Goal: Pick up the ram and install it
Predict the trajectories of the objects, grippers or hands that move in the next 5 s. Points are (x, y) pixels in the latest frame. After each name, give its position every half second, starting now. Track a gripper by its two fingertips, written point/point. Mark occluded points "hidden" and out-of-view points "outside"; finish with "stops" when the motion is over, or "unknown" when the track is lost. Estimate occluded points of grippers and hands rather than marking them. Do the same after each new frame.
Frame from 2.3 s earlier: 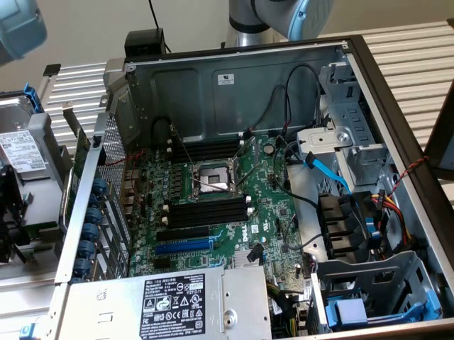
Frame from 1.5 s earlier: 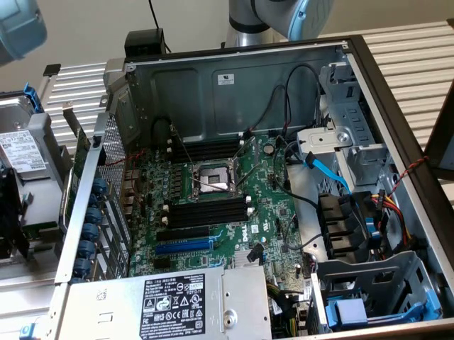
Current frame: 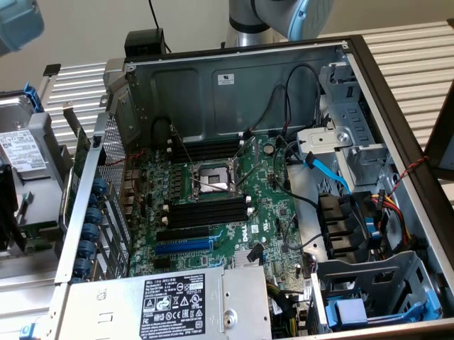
green RAM stick: (11, 249) (8, 242) (5, 236) (2, 223) (0, 203) (0, 194) (0, 187) (0, 183) (0, 180) (0, 178) (0, 175)

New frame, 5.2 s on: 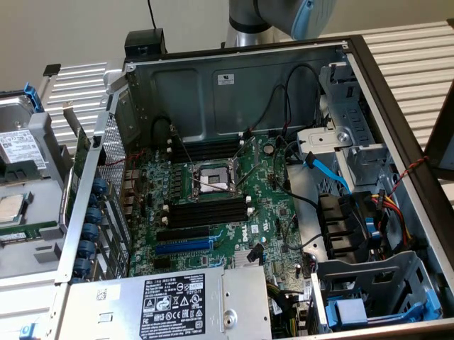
green RAM stick: (0, 174) (0, 170) (0, 164) (1, 153) (4, 144) (13, 136) (23, 128) (38, 120) (52, 112) (67, 104) (86, 98)
black robot gripper: outside outside outside outside (11, 147)/(12, 143) (22, 139)/(24, 134) (34, 130)/(36, 126) (49, 121)/(50, 117) (63, 112)/(65, 108) (78, 104)/(79, 100) (98, 98)/(99, 94)

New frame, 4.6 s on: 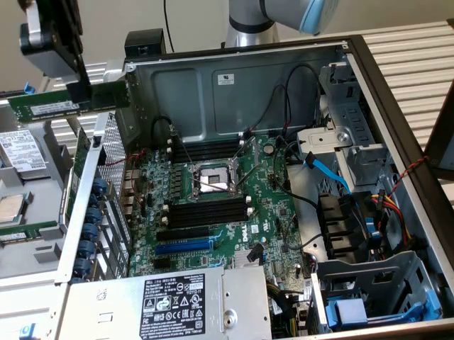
green RAM stick: (70, 102) (90, 96) (108, 93) (127, 91) (145, 90) (168, 90) (183, 95) (192, 100) (192, 102) stops
black robot gripper: (81, 102)/(82, 98) (102, 97)/(104, 93) (120, 94)/(122, 90) (139, 92)/(140, 88) (159, 91)/(160, 86) (182, 91)/(183, 87) (196, 96)/(197, 92) (205, 101)/(206, 97) stops

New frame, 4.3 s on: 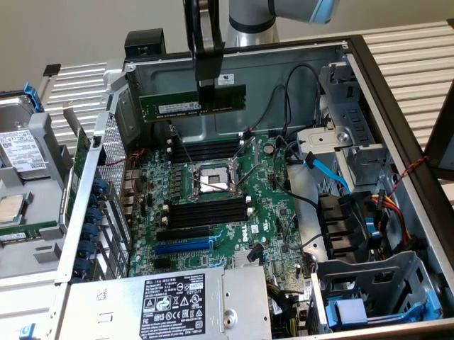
green RAM stick: (193, 103) (194, 103) (195, 103) (198, 103) (202, 106) (205, 111) (206, 111) (210, 114) (211, 115) (211, 116) (211, 120)
black robot gripper: (207, 104)/(207, 100) (207, 104)/(208, 100) (208, 104)/(208, 99) (210, 104)/(210, 100) (214, 108)/(214, 104) (217, 112)/(217, 108) (219, 113)/(219, 108) (221, 115)/(221, 111) (222, 117)/(222, 112) (223, 118)/(223, 113) (223, 122)/(223, 117)

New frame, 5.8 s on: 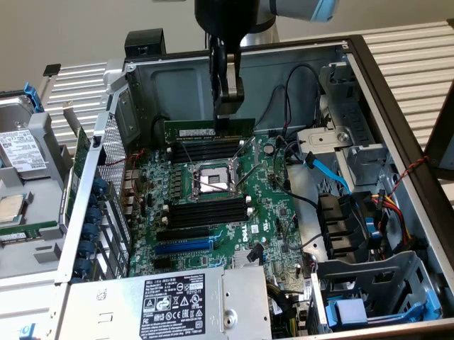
green RAM stick: (210, 130) (208, 134) (205, 139) (206, 142) (206, 145) (206, 149) (205, 149) (204, 150) (205, 155) (205, 159) (206, 164)
black robot gripper: (221, 131)/(221, 127) (220, 135)/(220, 131) (217, 140)/(217, 135) (217, 143)/(217, 138) (216, 146)/(216, 142) (216, 149)/(216, 145) (215, 150)/(215, 146) (214, 151)/(214, 147) (215, 155)/(215, 151) (215, 160)/(215, 156) (216, 164)/(216, 160)

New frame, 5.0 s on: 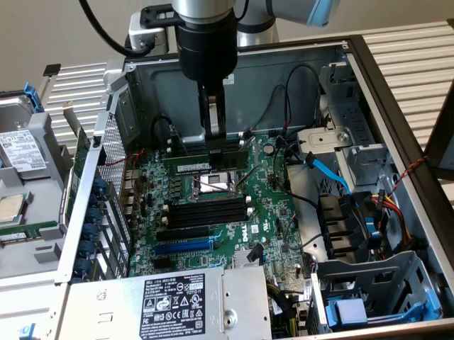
green RAM stick: (206, 164) (206, 168) (206, 173) (206, 177) (206, 180) (206, 184) (206, 187) (206, 191) stops
black robot gripper: (216, 164)/(216, 160) (216, 168)/(216, 164) (215, 173)/(215, 169) (215, 178)/(215, 174) (215, 181)/(215, 177) (215, 185)/(215, 180) (215, 188)/(215, 184) (216, 191)/(216, 187) stops

